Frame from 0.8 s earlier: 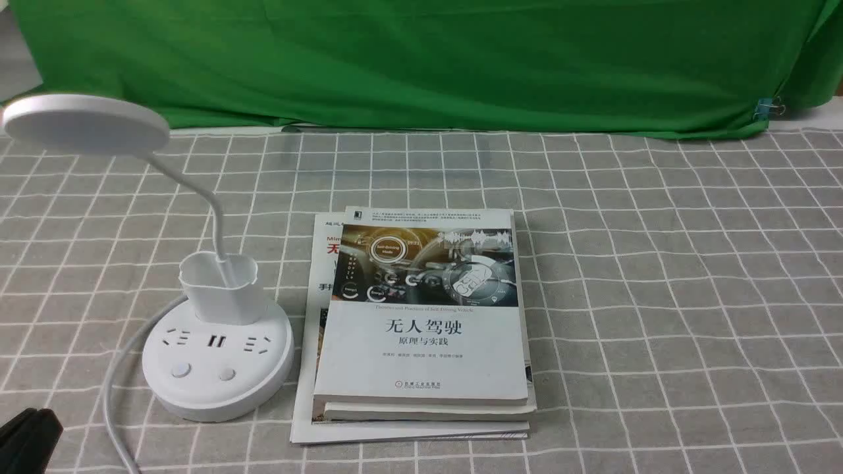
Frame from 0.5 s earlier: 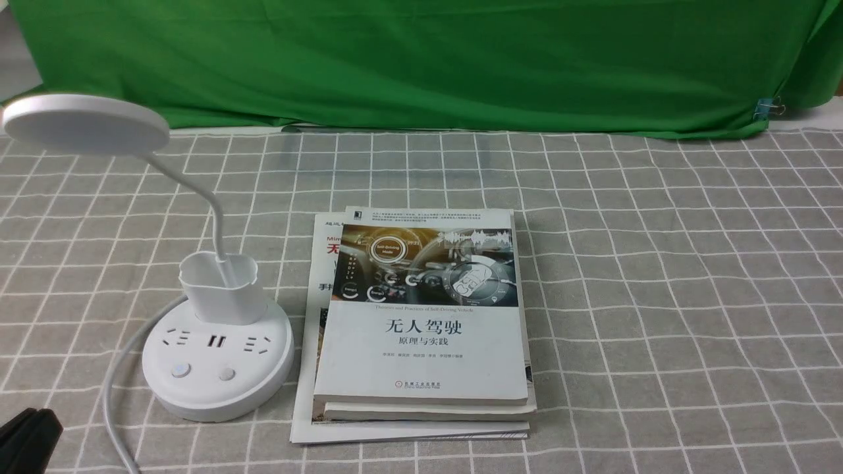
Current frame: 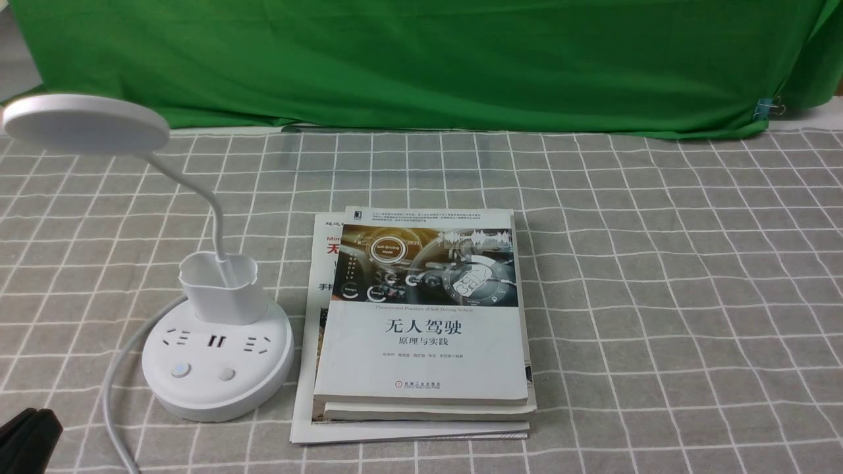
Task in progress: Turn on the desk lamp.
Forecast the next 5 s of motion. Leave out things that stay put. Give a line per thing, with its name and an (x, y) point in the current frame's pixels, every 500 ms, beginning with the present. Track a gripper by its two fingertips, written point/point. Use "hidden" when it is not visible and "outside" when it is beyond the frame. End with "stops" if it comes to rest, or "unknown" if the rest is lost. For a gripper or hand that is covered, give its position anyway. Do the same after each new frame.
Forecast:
robot's left gripper: (39, 424)/(42, 424) (37, 417)/(40, 418) (4, 367)/(8, 368) outside (86, 326)/(89, 326) (121, 329)/(123, 328) (187, 349)/(189, 349) (226, 363)/(228, 363) (234, 368)/(236, 369) (233, 370)/(235, 371) (222, 362)/(224, 362)

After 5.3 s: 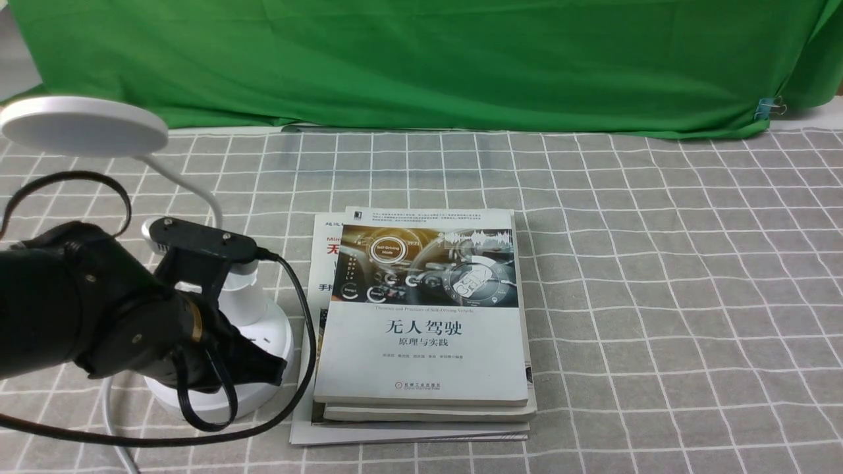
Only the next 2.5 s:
robot's left gripper: (224, 367)/(226, 368) (211, 377)/(213, 377) (145, 373)/(148, 374) (23, 337)/(26, 338) (35, 356)/(38, 357) (20, 435)/(23, 436)

